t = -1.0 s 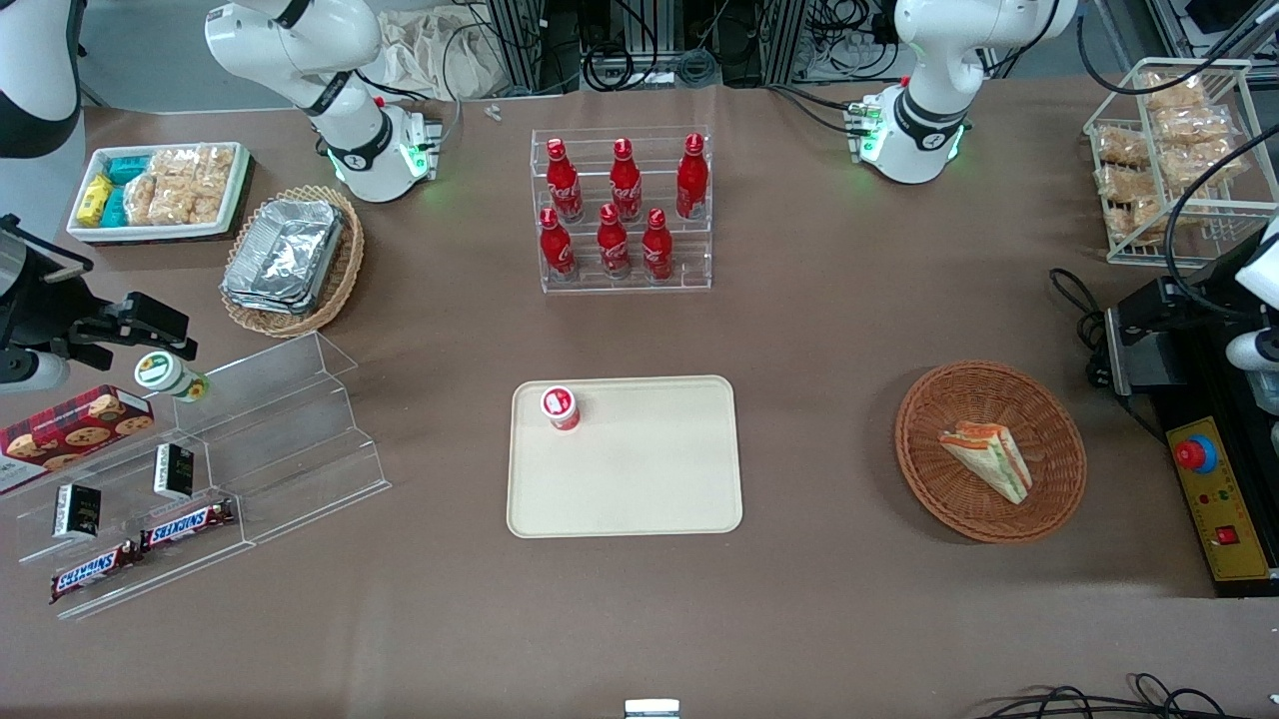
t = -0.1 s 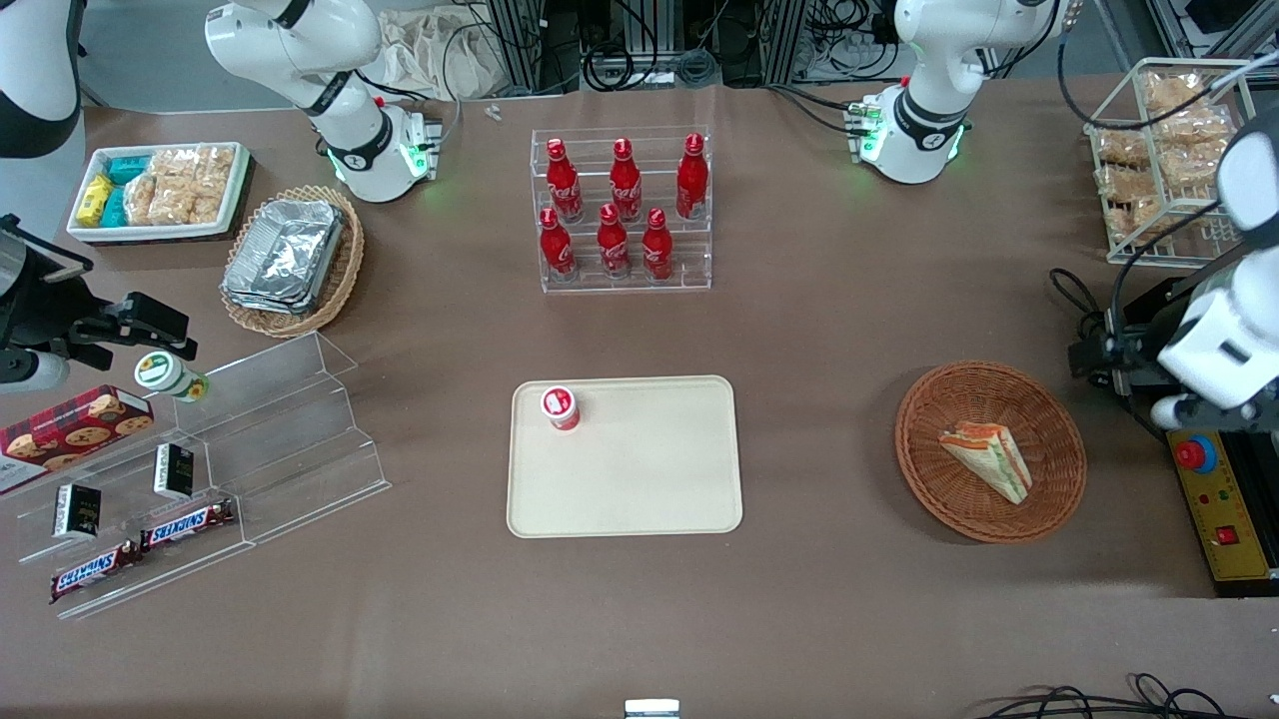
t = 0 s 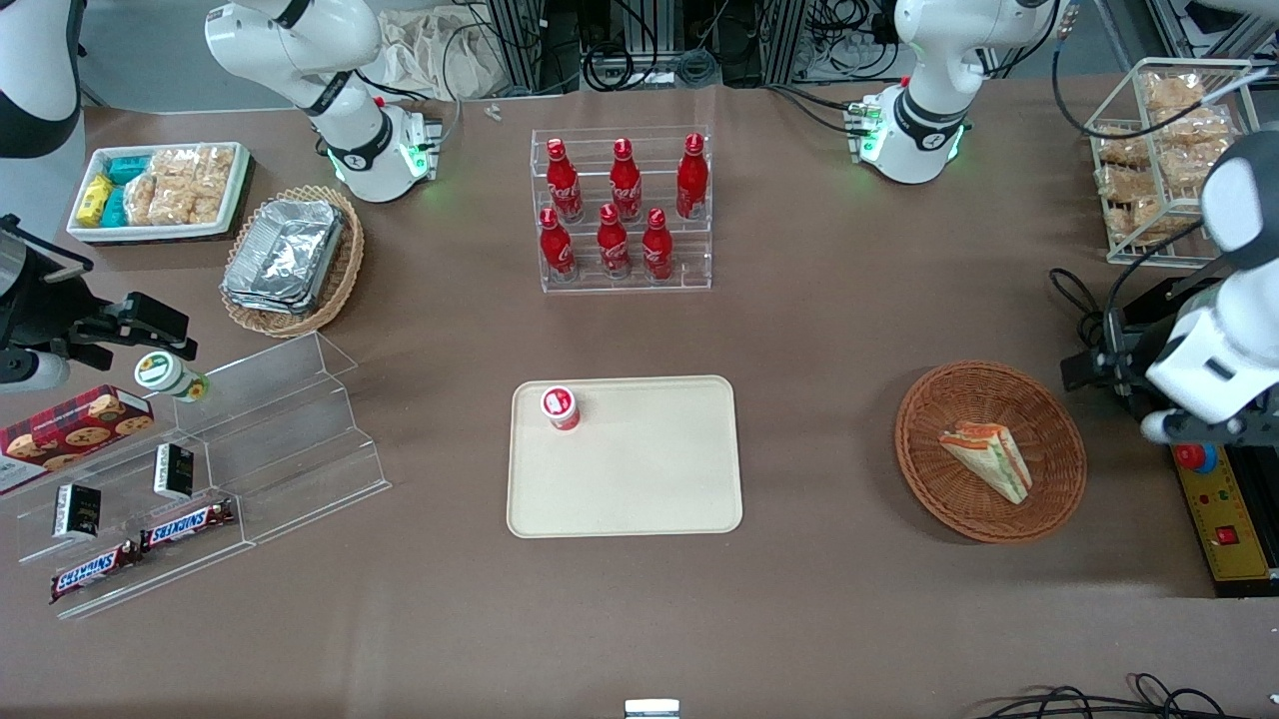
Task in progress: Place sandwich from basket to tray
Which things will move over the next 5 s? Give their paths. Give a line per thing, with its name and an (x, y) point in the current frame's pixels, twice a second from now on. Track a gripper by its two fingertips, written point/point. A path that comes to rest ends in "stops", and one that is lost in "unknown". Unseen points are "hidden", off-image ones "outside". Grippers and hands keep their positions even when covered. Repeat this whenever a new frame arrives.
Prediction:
wrapped triangular sandwich: (989, 457) (989, 457) (989, 457) (989, 457) (995, 447) (1030, 397) (1007, 355) (893, 355) (769, 408) (710, 435) (699, 438)
gripper: (1065, 388)/(1141, 388) (1009, 438)/(1071, 431) (984, 467)/(1033, 443) (976, 467)/(1018, 441) (987, 457)/(1002, 447) (1031, 404)/(1041, 397) (1023, 349)/(1033, 345) (883, 323)/(895, 323) (750, 378)/(761, 379) (698, 422)/(707, 423) (696, 427)/(705, 428)

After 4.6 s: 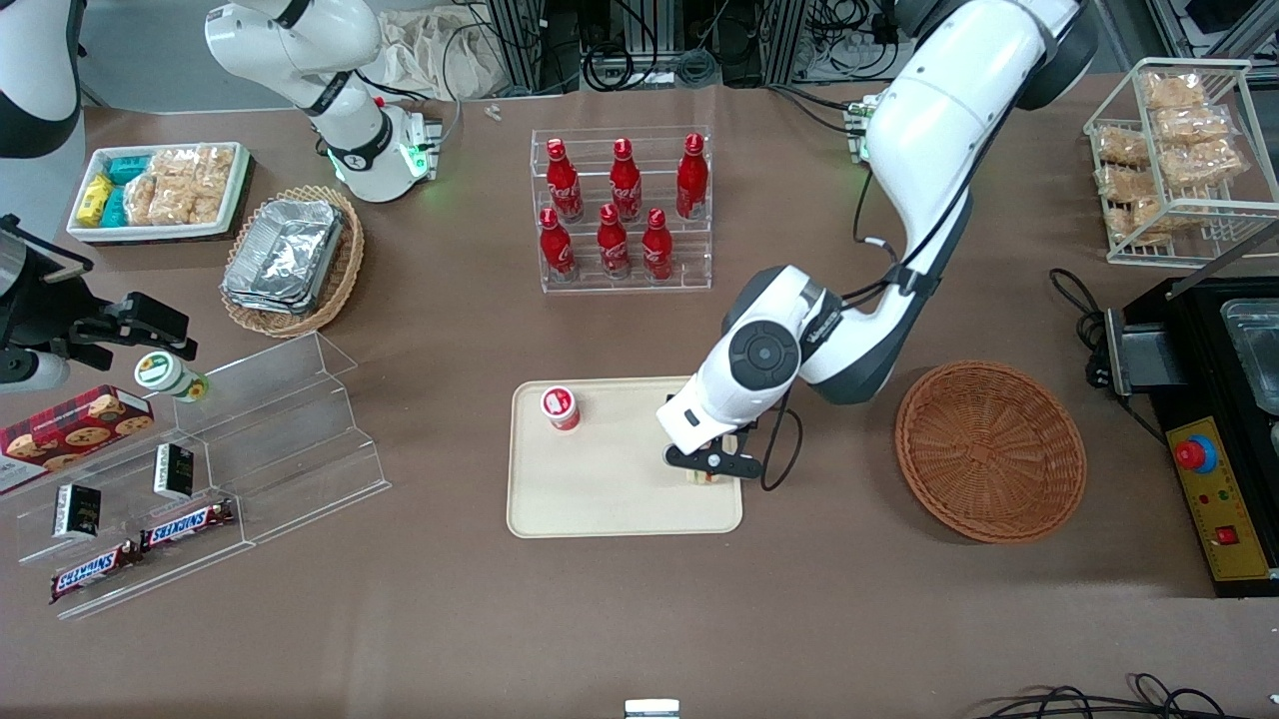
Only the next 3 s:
gripper: (694, 425)/(703, 426) (696, 427)/(706, 428) (679, 424)/(724, 430) (745, 385)/(811, 390) (897, 345)/(976, 356) (1005, 325)/(1091, 326) (1072, 326)/(1159, 319)

